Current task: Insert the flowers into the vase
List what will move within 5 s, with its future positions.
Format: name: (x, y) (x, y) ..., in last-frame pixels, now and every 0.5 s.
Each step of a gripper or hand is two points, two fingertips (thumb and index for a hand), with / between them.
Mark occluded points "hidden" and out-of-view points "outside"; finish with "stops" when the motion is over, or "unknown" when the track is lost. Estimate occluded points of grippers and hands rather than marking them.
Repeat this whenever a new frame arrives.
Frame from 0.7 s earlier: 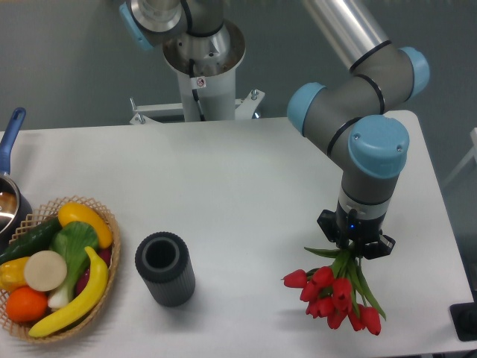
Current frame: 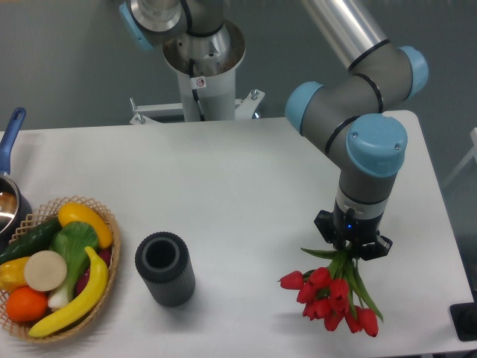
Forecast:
red tulip bouquet: (333, 293) (295, 314) (251, 325) (211, 315) (183, 293) (147, 259) (119, 234) (116, 237) (116, 248) (115, 253) (121, 257)
gripper: (347, 257)/(347, 257) (316, 280)/(316, 280) (263, 305)/(263, 305) (223, 309)/(223, 309) (195, 291)/(195, 291) (158, 263)/(157, 262) (133, 227)/(131, 225) (130, 233)/(128, 230) (134, 249)/(131, 245) (130, 254)/(126, 246) (138, 261)/(133, 252)

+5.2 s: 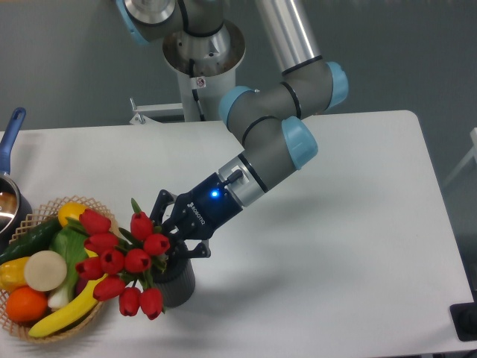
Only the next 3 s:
red tulip bouquet: (125, 260) (136, 254) (137, 255) (137, 255) (137, 255) (141, 247) (144, 232)
dark grey ribbed vase: (165, 269) (165, 269) (165, 269) (165, 269) (165, 269) (170, 264) (173, 250)
human hand: outside outside outside outside outside (201, 321)/(151, 283) (198, 274)/(150, 252)
gripper: (144, 263)/(138, 252) (156, 262)/(148, 249) (176, 264)/(154, 233) (192, 264)/(164, 226) (269, 255)/(232, 222) (343, 251)/(301, 228) (369, 241)/(329, 222)

